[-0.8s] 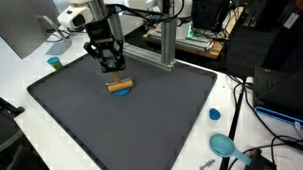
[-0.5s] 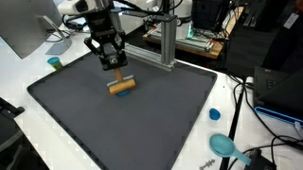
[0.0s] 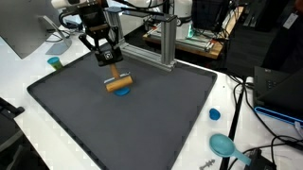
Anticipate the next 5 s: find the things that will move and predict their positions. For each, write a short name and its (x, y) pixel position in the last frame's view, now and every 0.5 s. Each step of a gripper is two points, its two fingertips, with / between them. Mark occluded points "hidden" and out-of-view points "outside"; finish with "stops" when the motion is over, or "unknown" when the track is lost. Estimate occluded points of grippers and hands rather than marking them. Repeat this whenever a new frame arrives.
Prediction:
wooden roller with handle: (116, 76) (119, 77) (119, 78) (119, 78) (120, 79) (120, 80) (121, 80) (121, 81) (126, 84) (126, 77) (131, 63)
gripper: (104, 59)/(115, 56) (108, 62)/(117, 59) (108, 63)/(118, 60) (108, 64)/(118, 61) (108, 65)/(118, 61) (108, 66)/(118, 61) (109, 66)/(119, 62) (110, 67)/(119, 62) (112, 69)/(121, 64) (116, 66)/(126, 61) (113, 24)/(129, 23)

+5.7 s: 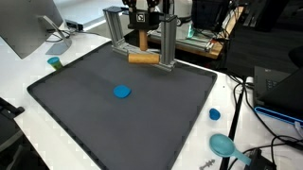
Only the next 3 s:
wooden roller with handle: (143, 43) (143, 37) (142, 30) (142, 24) (148, 20) (150, 22) (150, 26)
gripper: (136, 20)/(149, 21) (133, 7)/(144, 8) outside (136, 2)/(143, 3) outside outside/(153, 0) (145, 4)/(153, 4)

